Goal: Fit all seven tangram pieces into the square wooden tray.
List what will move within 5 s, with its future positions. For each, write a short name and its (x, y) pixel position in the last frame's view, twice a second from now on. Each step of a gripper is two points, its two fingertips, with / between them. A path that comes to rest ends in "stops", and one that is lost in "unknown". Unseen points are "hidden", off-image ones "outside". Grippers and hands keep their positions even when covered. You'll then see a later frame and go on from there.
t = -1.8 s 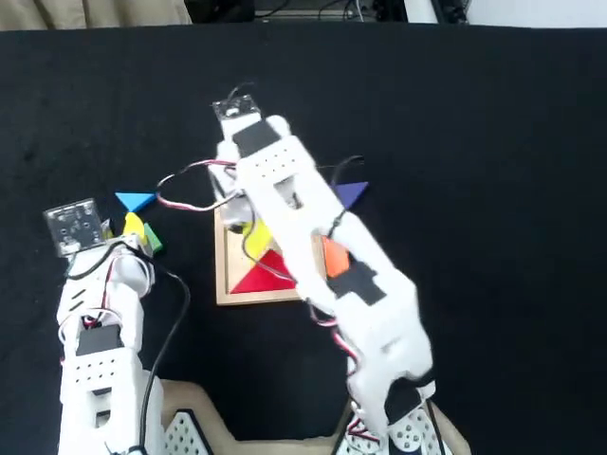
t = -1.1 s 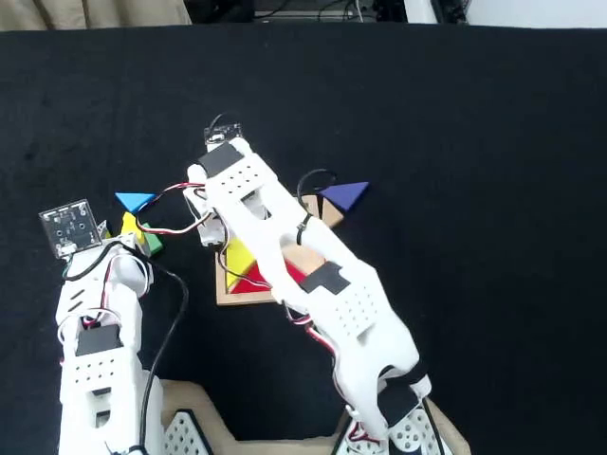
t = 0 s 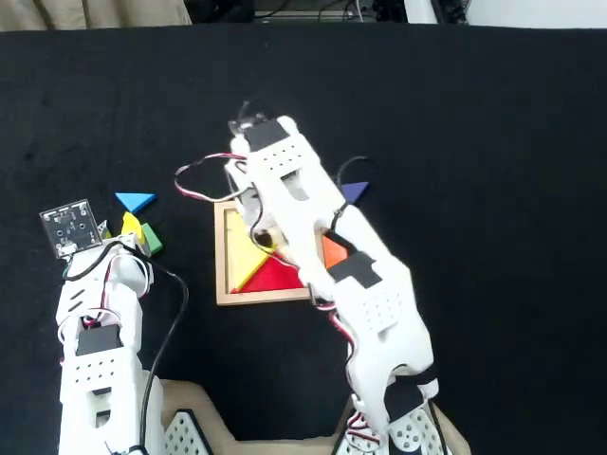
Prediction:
right gripper: (289, 235)/(267, 240) (286, 236)/(266, 242) (296, 237)/(276, 243) (293, 239)/(273, 244) (289, 241)/(270, 246) (287, 243)/(268, 247) (291, 243)/(272, 248) (294, 243)/(276, 248) (296, 238)/(278, 245) (298, 234)/(280, 242) (308, 229)/(290, 238)

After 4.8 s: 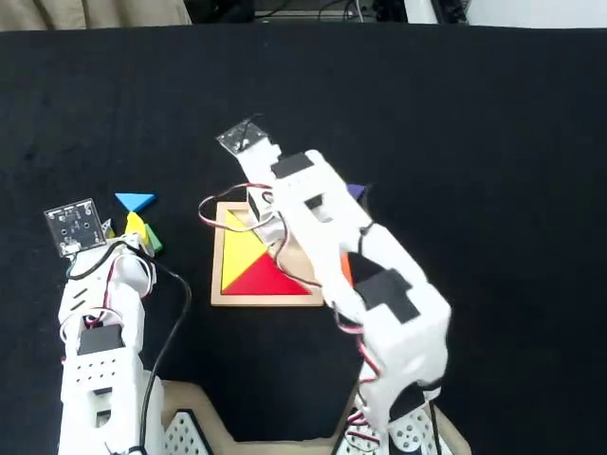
large yellow triangle: (238, 253) (233, 257) (229, 260) stops
orange parallelogram: (338, 263) (338, 263) (338, 263) (338, 263) (338, 263) (331, 266) (322, 264) (332, 271) (340, 276) stops
right gripper: (300, 231)/(282, 240) (321, 227)/(302, 234) (343, 222)/(323, 229) (362, 246)/(339, 252) (352, 253)/(324, 254) (345, 256)/(320, 257) (337, 258)/(316, 256) (342, 259)/(324, 261) (350, 261)/(331, 268) (352, 266)/(333, 277) (352, 272)/(336, 285)

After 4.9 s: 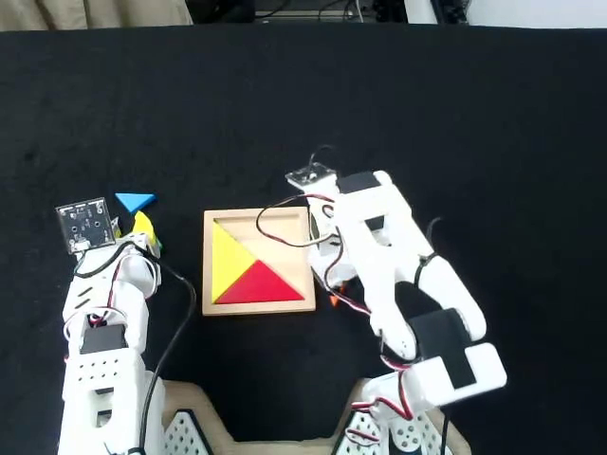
orange parallelogram: (340, 276) (341, 277) hidden hidden (354, 263) (339, 262) (299, 274) (303, 273) (304, 274) (307, 278) (312, 284)
right gripper: (355, 270)/(338, 283) (343, 279)/(327, 293) (381, 260)/(364, 274) (370, 255)/(350, 266) (359, 250)/(336, 258) (347, 248)/(328, 255) (310, 253)/(292, 261) (329, 240)/(308, 246) (333, 249)/(310, 265) (316, 267)/(296, 288) (315, 271)/(297, 289)

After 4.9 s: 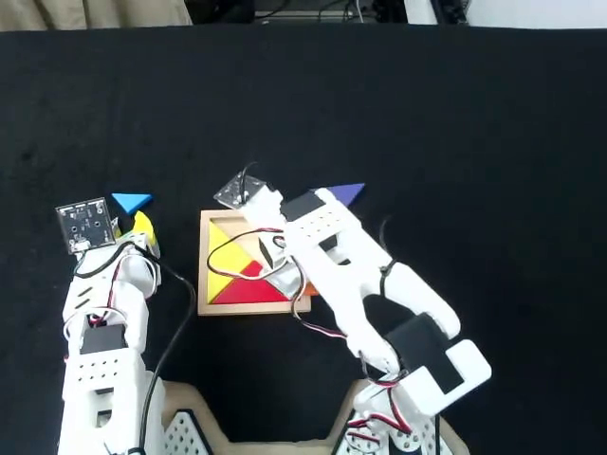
large yellow triangle: (224, 261) (221, 260) (219, 259) (219, 259) (219, 259) (227, 257) (236, 255) stops
orange parallelogram: (312, 283) (311, 284) (309, 285) (298, 273) (287, 260) (288, 258) (293, 259) (296, 260) (298, 267) stops
left gripper: (138, 211)/(118, 218) (139, 211)/(119, 218) (140, 211)/(120, 218) (145, 211)/(123, 218) (149, 211)/(126, 217) stops
right gripper: (316, 271)/(298, 289) (314, 271)/(296, 289) (312, 271)/(294, 289) (306, 262)/(285, 274) (299, 253)/(276, 259) (300, 252)/(277, 256) (304, 253)/(281, 257) (301, 240)/(279, 248) (297, 242)/(277, 251) (313, 239)/(293, 247) (371, 207)/(350, 215)

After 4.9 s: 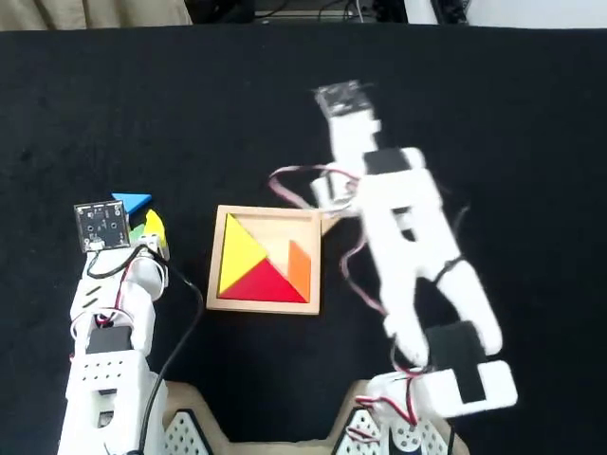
purple triangle: hidden (340, 195) (340, 195) (340, 195) (339, 195) (343, 199) (357, 205) (360, 224) (341, 246) stops
right gripper: (369, 210)/(348, 217) (377, 191)/(358, 205) (371, 191)/(362, 211) (364, 186)/(359, 212) (351, 184)/(349, 211) (355, 188)/(353, 212) (373, 192)/(369, 214) (383, 196)/(380, 218) (370, 211)/(366, 233) (368, 235)/(355, 254) (360, 246)/(339, 258)

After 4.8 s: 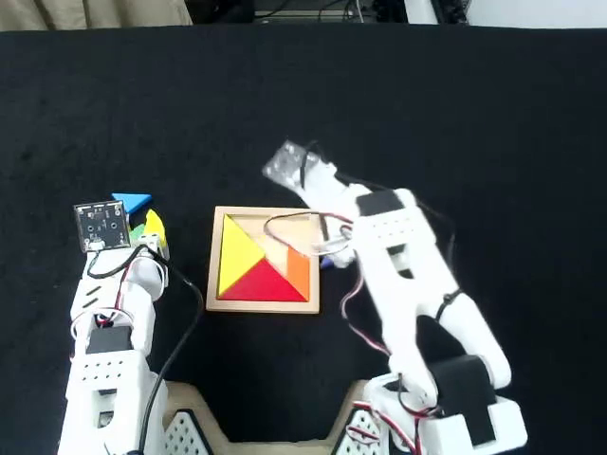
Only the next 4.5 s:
right gripper: (362, 244)/(342, 260) (357, 250)/(334, 256) (354, 245)/(329, 245) (354, 235)/(329, 233) (358, 233)/(332, 230) (361, 234)/(335, 231) (362, 235)/(339, 232) (362, 235)/(341, 233) (356, 230)/(337, 235) (350, 226)/(332, 236)

